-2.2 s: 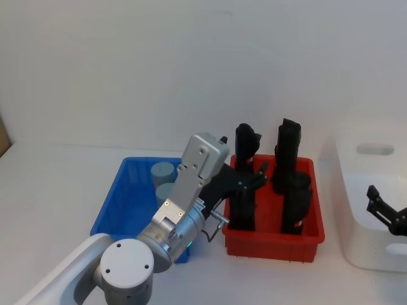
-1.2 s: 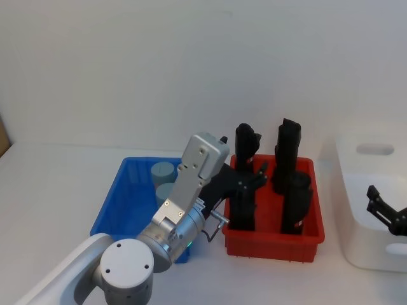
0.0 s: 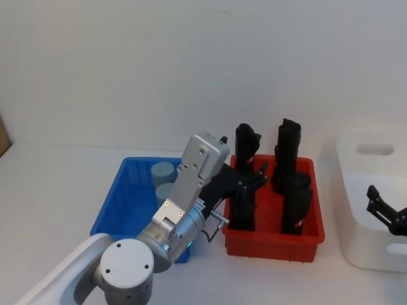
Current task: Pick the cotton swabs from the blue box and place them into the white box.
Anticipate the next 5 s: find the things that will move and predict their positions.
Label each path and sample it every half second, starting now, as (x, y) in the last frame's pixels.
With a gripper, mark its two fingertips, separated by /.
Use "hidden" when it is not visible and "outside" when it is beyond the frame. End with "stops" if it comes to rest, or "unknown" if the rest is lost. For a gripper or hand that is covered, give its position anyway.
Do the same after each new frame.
robot's right gripper: (371, 190)/outside (371, 190)/outside (371, 190)/outside (361, 187)/(406, 174) (343, 193)/(381, 175) (325, 205)/(355, 183) (309, 204)/(338, 183) (293, 201)/(321, 180) (280, 196)/(310, 173) stops

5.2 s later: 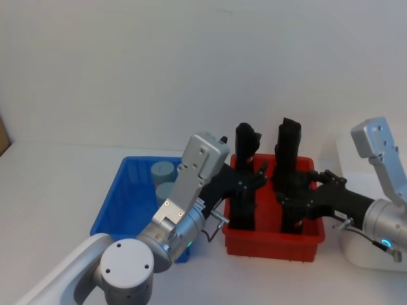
black garbage bag roll: (296, 203) (296, 203) (294, 203) (311, 171) (328, 140) (354, 104) (389, 90) (389, 126) (378, 187) (388, 201) (388, 203)
robot's left gripper: (224, 143)/(263, 167) (224, 143)/(263, 167) (224, 143)/(263, 167) (224, 143)/(263, 167) (224, 143)/(263, 167) (224, 143)/(263, 167) (224, 143)/(263, 167) (224, 143)/(263, 167) (222, 142)/(261, 165) (189, 135)/(230, 157) (132, 141)/(177, 157)
robot's right gripper: (279, 197)/(309, 175) (280, 197)/(307, 179) (285, 194)/(301, 184) (288, 186)/(302, 177) (303, 148)/(319, 138) (348, 89)/(369, 78) (394, 68)/outside (389, 105)/outside (365, 143)/(397, 131) (358, 154)/(395, 141) (356, 157)/(394, 144)

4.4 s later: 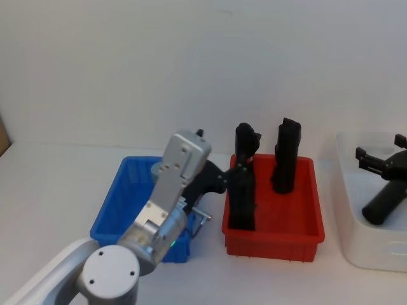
robot's left gripper: (199, 136)/(239, 158) (141, 140)/(185, 156) (128, 145)/(173, 159) (160, 148)/(200, 164) (180, 162)/(215, 178) (169, 164)/(204, 179) (156, 171)/(192, 183) (154, 179)/(188, 190) (150, 184)/(184, 193) (153, 186)/(186, 195) (151, 187)/(184, 196)

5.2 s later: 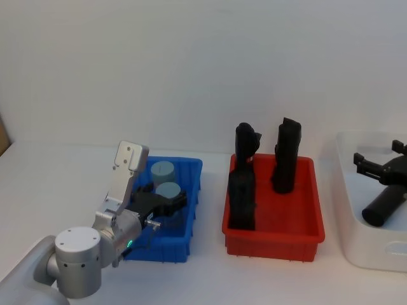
cotton swab jar with blue lid: (169, 205) (166, 202) (172, 187) (190, 146) (223, 96) (249, 66) (257, 59) (240, 77) (245, 92) (250, 103) (255, 108)
robot's left gripper: (151, 188)/(183, 196) (155, 189)/(177, 195) (160, 175)/(183, 182) (178, 131)/(202, 141) (212, 75)/(238, 90) (252, 32)/(280, 51) (248, 35)/(277, 53) (226, 56)/(254, 71) (234, 72)/(262, 85) (241, 84)/(268, 96) (247, 88)/(274, 100)
robot's right gripper: (356, 158)/(393, 145) (356, 158)/(393, 145) (356, 158)/(393, 145) (352, 157)/(389, 143) (328, 152)/(361, 134) (281, 149)/(311, 121) (257, 140)/(287, 110) (257, 139)/(288, 111) (252, 138)/(283, 111) (248, 133)/(280, 108) (243, 133)/(275, 108)

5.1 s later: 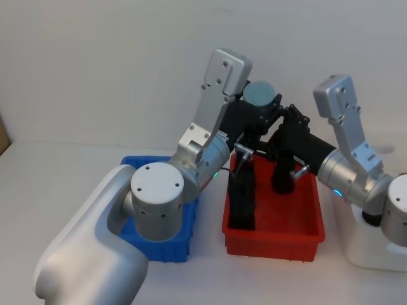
cotton swab jar with blue lid: (256, 109) (258, 112) (256, 112) (256, 112) (256, 112) (256, 112) (256, 112) (257, 111) (264, 109) (288, 107) (327, 108)
robot's left gripper: (248, 89)/(275, 101) (250, 92)/(277, 105) (247, 93)/(274, 106) (246, 93)/(273, 106) (245, 94)/(272, 106) (245, 94)/(272, 107) (245, 94)/(272, 107) (241, 93)/(275, 109) (238, 92)/(279, 111) stops
robot's right gripper: (242, 133)/(274, 108) (239, 129)/(271, 104) (241, 124)/(269, 103) (244, 121)/(265, 105) (244, 121)/(266, 105) (244, 121)/(266, 105) (244, 120)/(266, 105) (246, 119)/(268, 103) (249, 119)/(271, 103) (275, 116)/(298, 102) (319, 116)/(345, 104)

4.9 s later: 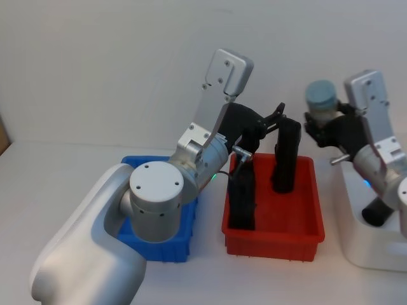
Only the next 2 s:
cotton swab jar with blue lid: (321, 107) (352, 109) (366, 184) (373, 179) (373, 179)
robot's right gripper: (309, 115)/(334, 103) (339, 117)/(365, 106) (338, 120)/(376, 105) (338, 120)/(379, 105) (339, 120)/(380, 105)

